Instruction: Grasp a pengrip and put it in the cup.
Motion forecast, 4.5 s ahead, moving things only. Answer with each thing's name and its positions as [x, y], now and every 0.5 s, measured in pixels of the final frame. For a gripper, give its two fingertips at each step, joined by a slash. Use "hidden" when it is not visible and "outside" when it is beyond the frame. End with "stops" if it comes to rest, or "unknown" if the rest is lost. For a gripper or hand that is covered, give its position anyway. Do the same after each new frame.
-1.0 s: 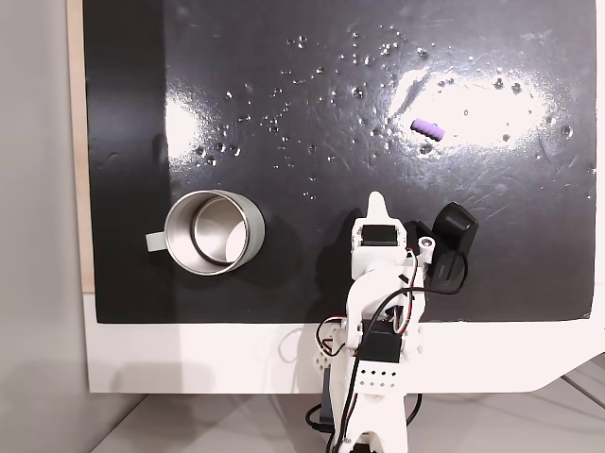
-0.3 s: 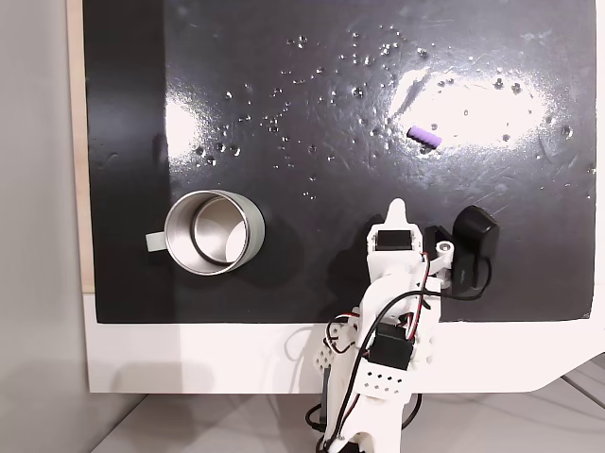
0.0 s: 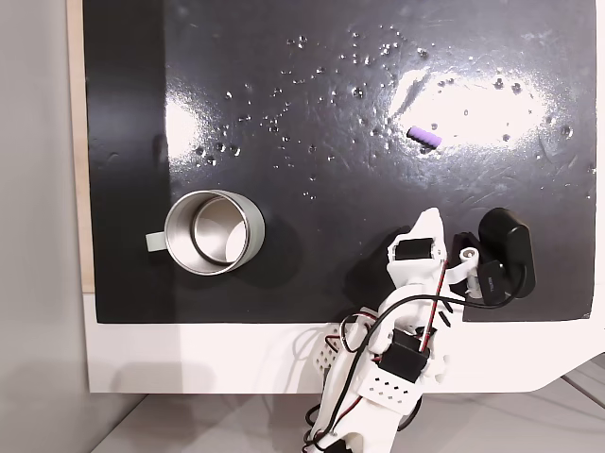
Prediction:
purple pen grip: [423, 138] [423, 138] [423, 138] [423, 138] [423, 138] hidden [427, 135] [416, 93] hidden hidden
gripper: [439, 221]/[439, 221] [481, 192]/[481, 185] [462, 162]/[463, 130] [428, 156]/[430, 127] [441, 152]/[443, 131] [419, 141]/[419, 119] [432, 143]/[432, 141] [416, 101]/[416, 100] [297, 170]/[296, 169] [245, 224]/[244, 223]

